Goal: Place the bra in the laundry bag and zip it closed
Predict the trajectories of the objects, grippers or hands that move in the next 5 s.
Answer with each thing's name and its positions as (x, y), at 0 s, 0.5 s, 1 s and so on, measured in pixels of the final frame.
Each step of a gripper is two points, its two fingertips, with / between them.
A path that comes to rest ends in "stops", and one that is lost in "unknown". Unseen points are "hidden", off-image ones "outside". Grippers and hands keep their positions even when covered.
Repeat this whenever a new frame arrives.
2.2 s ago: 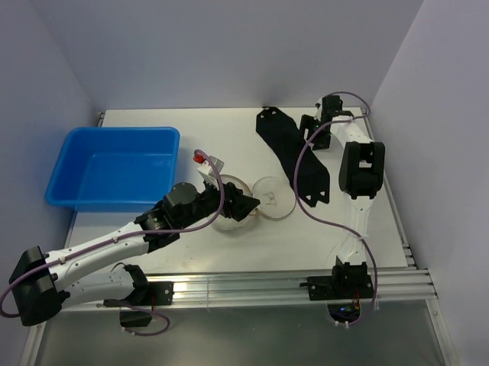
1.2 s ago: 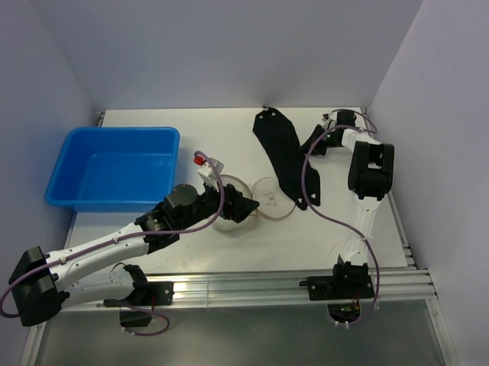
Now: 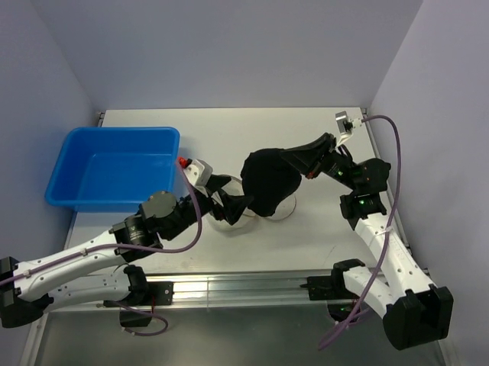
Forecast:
black bra: (270, 180) (266, 203) (264, 211) (254, 211) (254, 228) (256, 226) (257, 217) (254, 218) (254, 187) (254, 173) (254, 185)
robot's left gripper: (231, 178)/(252, 195) (232, 174)/(256, 195) (251, 187)/(258, 195) (245, 194)/(245, 194) (247, 209)/(247, 209) (252, 206)/(252, 206) (251, 203)/(251, 203) (249, 199)/(251, 202) (194, 174)/(212, 174) (200, 186)/(215, 185) (213, 186)/(214, 186)
robot's right gripper: (279, 151)/(279, 151) (273, 173)/(273, 173) (272, 185)/(272, 185) (275, 188)/(284, 174) (261, 214)/(265, 192) (260, 218)/(268, 195) (255, 211)/(265, 192) (257, 207)/(257, 207) (262, 168)/(262, 168) (261, 154)/(261, 154) (261, 168)/(261, 168)

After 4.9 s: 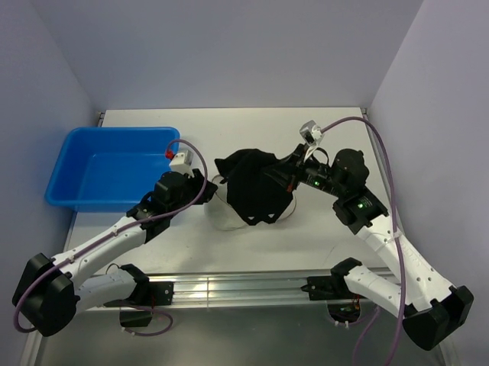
black bra: (255, 185) (249, 186) (244, 186) (243, 176) (239, 187) (240, 205) (236, 201) (236, 198) (248, 221) (237, 228) (235, 230)
white mesh laundry bag: (246, 202) (245, 202) (244, 201) (243, 199) (231, 203) (236, 217) (225, 210) (219, 203) (236, 222) (222, 228) (218, 230)
robot's left gripper: (211, 186)/(216, 186) (214, 184)/(214, 184) (218, 182)/(218, 182) (221, 184)/(221, 184) (221, 181)/(221, 181) (224, 181)/(224, 181) (225, 192)/(225, 192) (229, 196)/(229, 196) (222, 196)/(231, 199) (187, 202)/(204, 199) (181, 196)/(197, 193)
robot's right gripper: (262, 167)/(262, 167) (252, 172)/(252, 172) (241, 181)/(241, 181) (243, 155)/(243, 155) (234, 184)/(234, 184) (231, 203)/(231, 203) (228, 198)/(228, 198) (225, 192)/(225, 192) (235, 215)/(235, 215) (225, 221)/(225, 221) (226, 220)/(226, 220)

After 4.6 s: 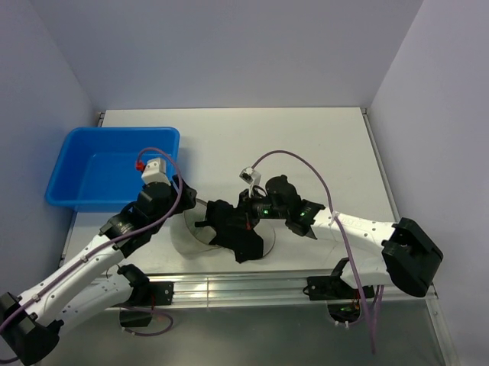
black bra: (235, 230) (236, 229) (241, 228) (242, 223) (235, 216) (231, 205) (231, 195) (233, 193) (236, 190) (242, 191) (235, 182)
white mesh laundry bag: (218, 230) (220, 230) (230, 229) (250, 220) (247, 210) (243, 195) (240, 195) (242, 195) (246, 197) (251, 200) (247, 198)
robot's left gripper: (177, 196)/(195, 191) (186, 199)/(203, 197) (218, 192)/(218, 192) (236, 191)/(236, 191) (234, 191)/(234, 191) (211, 200)/(227, 198) (194, 215)/(212, 212) (213, 190)/(216, 190) (221, 201)/(221, 201) (231, 215)/(231, 215) (230, 207)/(230, 207)
robot's right gripper: (225, 221)/(225, 221) (227, 219)/(227, 219) (234, 218)/(234, 218) (229, 215)/(229, 215) (231, 189)/(231, 189) (235, 181)/(235, 181) (236, 178)/(236, 178) (237, 177)/(237, 177) (243, 167)/(243, 167) (248, 166)/(248, 166) (228, 160)/(251, 161)

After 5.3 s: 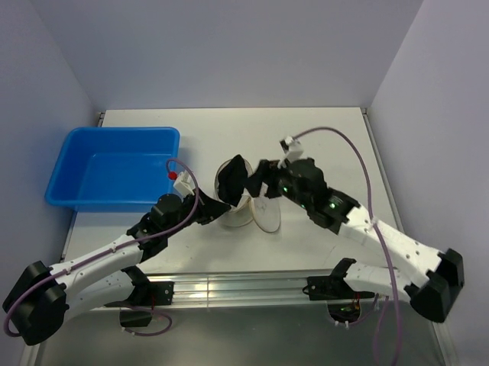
black bra: (232, 180) (231, 181) (231, 181) (225, 181) (220, 182) (219, 182) (227, 183) (230, 184) (230, 184) (248, 163) (249, 169)
white mesh laundry bag: (246, 197) (245, 197) (244, 196) (243, 196) (242, 195) (243, 195) (250, 193) (252, 193) (252, 193) (264, 158) (258, 167)
robot's left gripper: (229, 206)/(229, 206) (227, 207)/(228, 207) (229, 207)/(229, 207) (230, 207)/(230, 206) (228, 208)/(228, 208) (203, 207)/(215, 204) (198, 191)/(205, 189) (206, 178)/(213, 176) (213, 177)/(215, 177) (216, 154)/(216, 154) (225, 154)/(225, 154)
robot's right gripper: (243, 180)/(262, 178) (271, 228)/(285, 237) (265, 214)/(274, 228) (269, 211)/(277, 226) (267, 216)/(272, 224) (286, 200)/(286, 200) (291, 200)/(291, 200) (291, 202)/(291, 202) (291, 202)/(291, 202) (302, 156)/(302, 156) (298, 160)/(298, 160)

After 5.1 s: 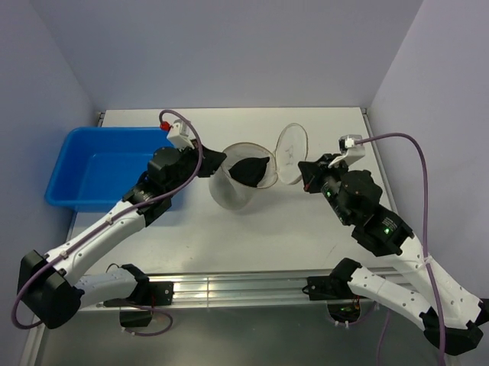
black bra: (249, 171) (254, 183) (257, 193) (252, 193) (253, 193) (254, 193) hidden hidden hidden hidden hidden
white mesh laundry bag: (257, 169) (256, 181) (255, 190) (252, 189) (255, 189) (256, 188) (260, 186) (263, 185) (260, 186) (261, 185) (263, 182)
robot's left gripper: (225, 155)/(225, 155) (238, 171)/(238, 171) (243, 177)/(243, 177) (235, 176)/(235, 176) (238, 174)/(238, 174) (240, 171)/(240, 171) (232, 160)/(246, 158) (248, 195)/(257, 197) (276, 216)/(288, 220) (278, 207)/(290, 209) (278, 203)/(288, 205)
robot's right gripper: (299, 162)/(299, 162) (308, 181)/(308, 181) (238, 175)/(258, 170) (284, 183)/(299, 186) (279, 180)/(289, 186) (278, 183)/(283, 186) (282, 187)/(283, 187) stops

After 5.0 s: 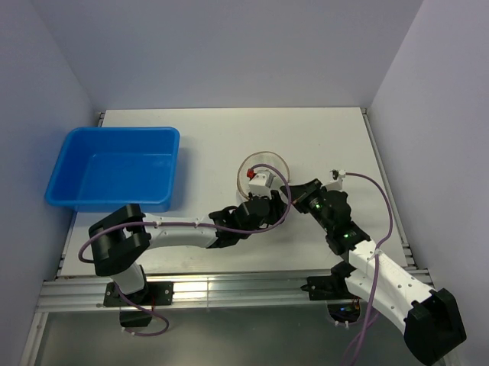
white mesh laundry bag: (263, 182) (264, 181) (264, 182) (247, 179) (249, 186) (252, 190) (253, 189) (246, 186) (246, 187) (250, 189) (251, 191)
robot's left gripper: (278, 203)/(288, 205) (279, 201)/(280, 201) (261, 205)/(261, 205) (233, 197)/(233, 197) (244, 208)/(244, 208) (263, 210)/(263, 210) (261, 211)/(261, 211) (233, 206)/(233, 206) (246, 208)/(246, 208) (257, 209)/(257, 209) (234, 213)/(234, 213)
robot's right gripper: (282, 188)/(282, 188) (281, 189)/(282, 189) (283, 188)/(283, 189) (271, 178)/(271, 178) (268, 175)/(283, 180) (264, 197)/(273, 201) (269, 195)/(269, 195) (268, 178)/(268, 178) (271, 181)/(282, 185) (260, 199)/(264, 201) (273, 187)/(273, 187)

